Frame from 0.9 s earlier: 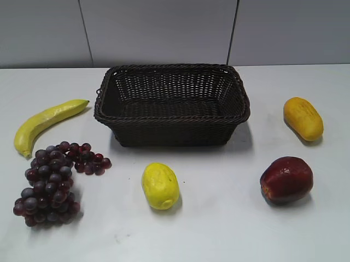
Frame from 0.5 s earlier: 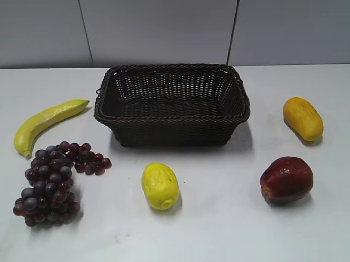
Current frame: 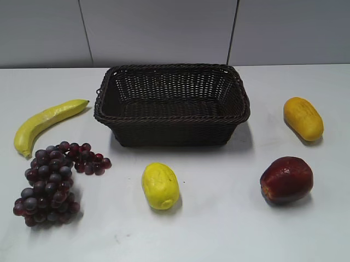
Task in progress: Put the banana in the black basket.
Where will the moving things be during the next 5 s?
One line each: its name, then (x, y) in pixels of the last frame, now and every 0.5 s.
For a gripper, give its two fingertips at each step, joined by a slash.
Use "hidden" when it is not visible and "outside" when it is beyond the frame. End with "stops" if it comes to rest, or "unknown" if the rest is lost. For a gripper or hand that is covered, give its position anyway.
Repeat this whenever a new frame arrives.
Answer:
yellow banana: (46, 121) (46, 121) (46, 121) (46, 121) (46, 121) (46, 121) (47, 121) (42, 119) (41, 50) (98, 37) (136, 59)
robot's left gripper: outside outside outside outside outside/(22, 84) (33, 100)/(55, 109) (41, 120)/(61, 128) (38, 128)/(49, 132) (29, 49)/(42, 56) (109, 28)/(117, 38) (147, 55)/(151, 67)

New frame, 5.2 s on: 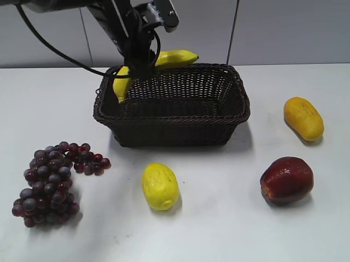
yellow banana: (149, 67) (160, 92) (168, 105) stops
robot's left gripper: (148, 63)/(152, 75) (157, 88)/(161, 98) (157, 77)/(167, 98) (73, 33)/(94, 48) outside outside outside outside outside outside outside

